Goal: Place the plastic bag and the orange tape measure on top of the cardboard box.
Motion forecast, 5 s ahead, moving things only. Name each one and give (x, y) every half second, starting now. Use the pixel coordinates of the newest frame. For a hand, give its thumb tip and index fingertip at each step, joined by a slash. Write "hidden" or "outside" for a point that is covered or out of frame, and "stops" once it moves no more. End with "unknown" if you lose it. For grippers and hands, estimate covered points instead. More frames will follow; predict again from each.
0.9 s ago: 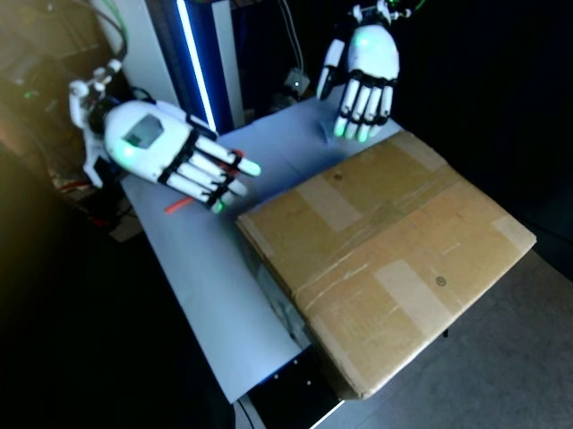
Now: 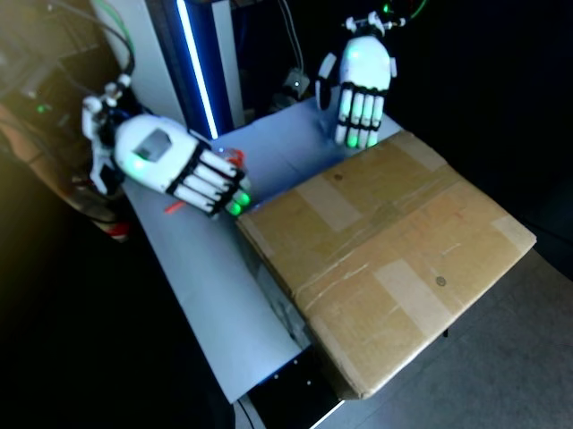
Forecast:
orange tape measure: (226, 167) (226, 167) (227, 168) (227, 173) (217, 171) (226, 161) (243, 150) (282, 169) (321, 197) (353, 198) (351, 192)
white plastic bag: (348, 129) (348, 129) (349, 129) (357, 130) (372, 119) (396, 88) (420, 59) (431, 84) (435, 129) (431, 190) (429, 194)
left robot hand: (223, 156)/(248, 186) (224, 161)/(262, 193) (226, 164)/(259, 203) (228, 167)/(253, 192) (221, 163)/(241, 187) (231, 152)/(255, 167) (248, 142)/(278, 159) (289, 159)/(317, 184) (329, 186)/(356, 215) (352, 197)/(384, 223) (348, 198)/(396, 225)
right robot hand: (321, 108)/(339, 143) (328, 119)/(344, 154) (330, 121)/(344, 156) (338, 128)/(345, 145) (351, 118)/(362, 133) (370, 86)/(384, 97) (393, 53)/(413, 68) (403, 75)/(426, 94) (409, 119)/(432, 147) (403, 184)/(413, 206) (405, 184)/(416, 220)

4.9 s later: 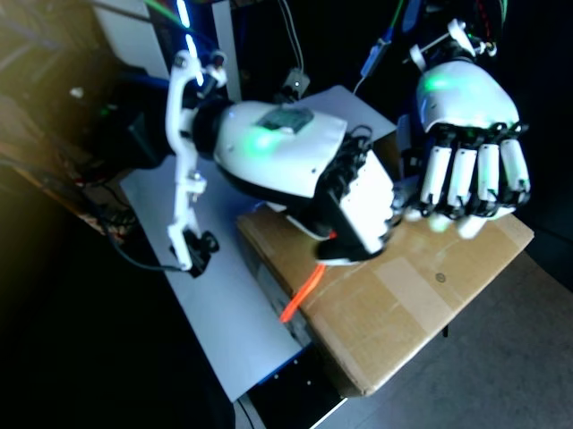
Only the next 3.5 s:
orange tape measure: (353, 198) (345, 168) (345, 166) stops
left robot hand: (350, 198)/(387, 223) (338, 197)/(433, 231) (329, 171)/(432, 178) (321, 146)/(432, 125) (288, 116)/(376, 25) (287, 108)/(369, 2) (268, 120)/(332, 36) (248, 131)/(294, 71)
right robot hand: (406, 186)/(413, 215) (403, 177)/(427, 240) (421, 133)/(466, 147) (439, 89)/(505, 54) (455, 20)/(510, 0) (433, 39)/(488, 0) (428, 40)/(482, 0) (424, 40)/(477, 0)

